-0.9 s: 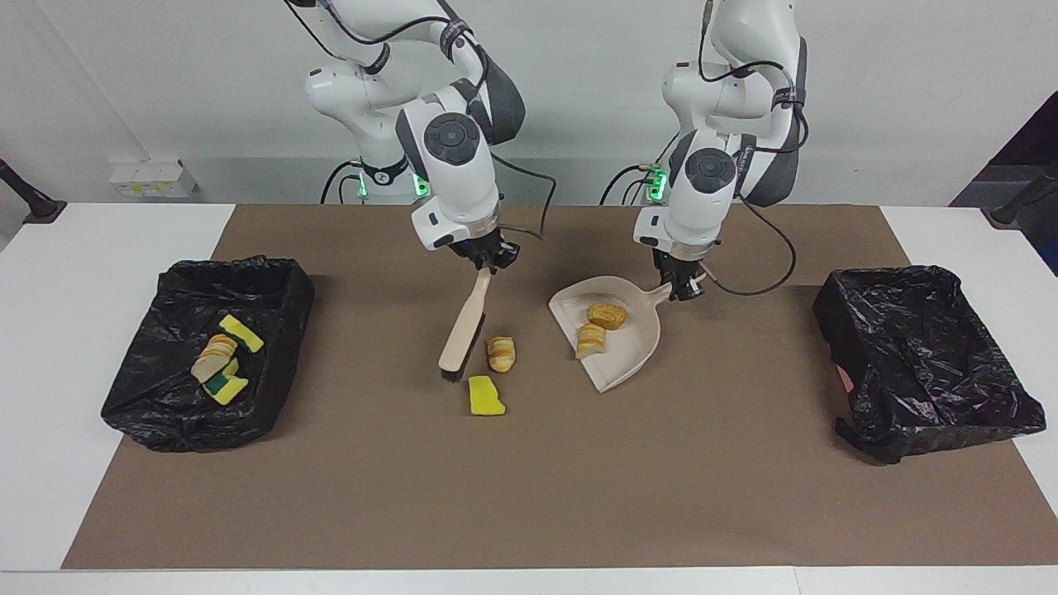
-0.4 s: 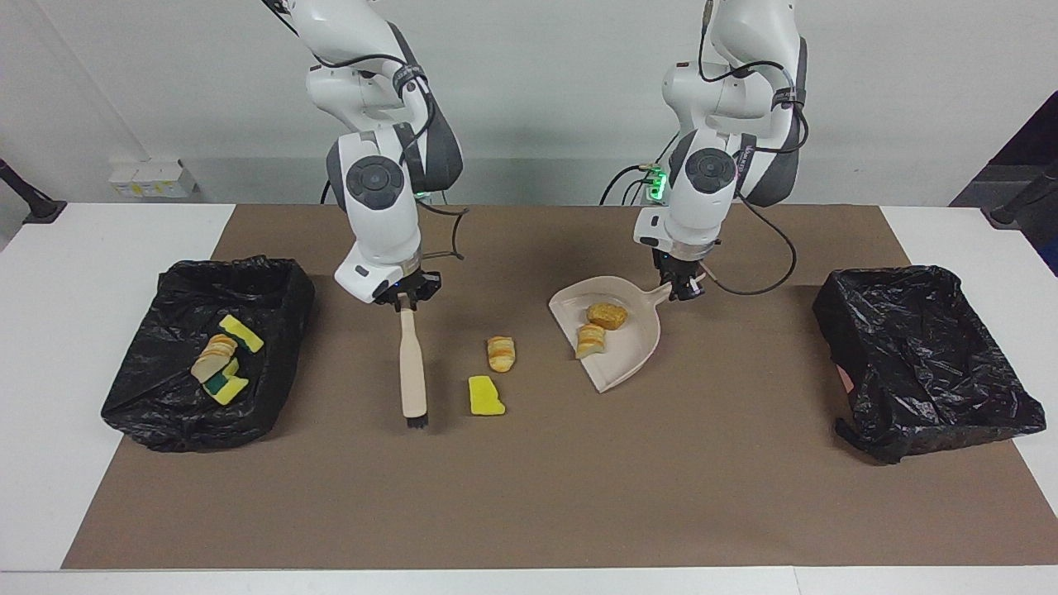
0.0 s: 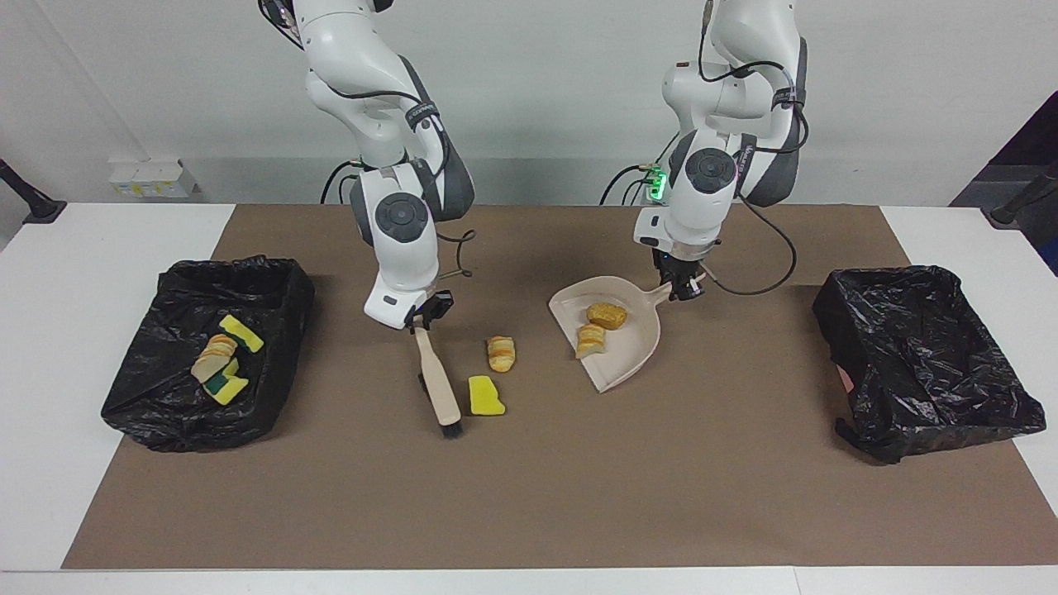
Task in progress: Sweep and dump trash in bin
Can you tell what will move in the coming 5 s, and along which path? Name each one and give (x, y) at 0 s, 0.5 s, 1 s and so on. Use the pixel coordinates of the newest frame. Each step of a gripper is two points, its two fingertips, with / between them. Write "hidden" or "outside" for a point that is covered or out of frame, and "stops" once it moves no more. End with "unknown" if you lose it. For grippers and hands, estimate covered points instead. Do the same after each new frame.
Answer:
beige hand brush: (436, 378) (512, 348) (542, 333) (561, 324) (554, 312) (578, 276) (574, 272) stops
beige dustpan: (610, 329) (610, 329) (610, 329) (614, 332) (645, 337) (716, 338) (863, 331) (964, 333) (989, 329) (1008, 323) (1013, 321)
yellow sponge piece: (484, 397) (544, 369) (570, 358) (621, 359) (658, 366) (741, 365) (897, 354) (1004, 357) (994, 367) (980, 374) (975, 378)
short striped pastry: (501, 352) (527, 338) (552, 328) (590, 311) (614, 318) (678, 326) (812, 327) (906, 330) (920, 335) stops
brown bread roll: (607, 314) (607, 314) (607, 314) (622, 306) (648, 309) (708, 310) (835, 303) (936, 305) (951, 307) (955, 310) (932, 324)
striped croissant: (590, 339) (590, 339) (592, 339) (634, 334) (665, 335) (734, 332) (870, 322) (979, 326) (983, 333) (974, 343) (939, 367)
robot's left gripper: (666, 288)/(674, 299) (666, 288)/(674, 299) (666, 288)/(674, 299) (667, 289)/(676, 299) (693, 288)/(704, 298) (765, 272)/(780, 280) (866, 256)/(883, 262) (979, 260)/(1000, 265) outside outside outside
robot's right gripper: (423, 330)/(435, 327) (488, 306)/(499, 303) (557, 274)/(567, 270) (527, 285)/(539, 282) (540, 256)/(552, 255) (571, 227)/(582, 227) (563, 229)/(587, 230) (547, 230)/(590, 229) (458, 243)/(507, 235) (333, 252)/(389, 238) (247, 237)/(308, 230)

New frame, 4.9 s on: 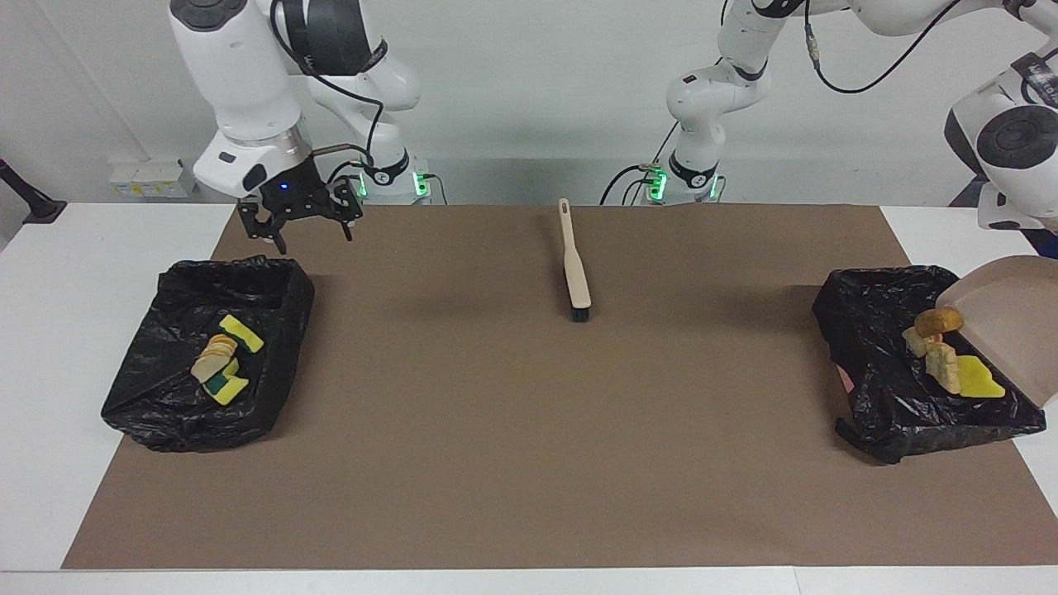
beige dustpan: (1012, 321) (1018, 322) (998, 332) (828, 387) (727, 389) (591, 399) (560, 398) (550, 397) stops
brown bread roll: (939, 321) (889, 348) stops
striped croissant: (942, 365) (918, 378) stops
robot's left gripper: outside outside (977, 281)/(1001, 289) (802, 304)/(821, 308) (644, 314)/(661, 317) (579, 334)/(594, 337) (550, 329)/(565, 331) (547, 333)/(576, 336) (625, 326)/(674, 328) (730, 294)/(782, 297) (773, 259)/(829, 261)
robot's right gripper: (252, 242)/(314, 233) (238, 215)/(299, 215) stops

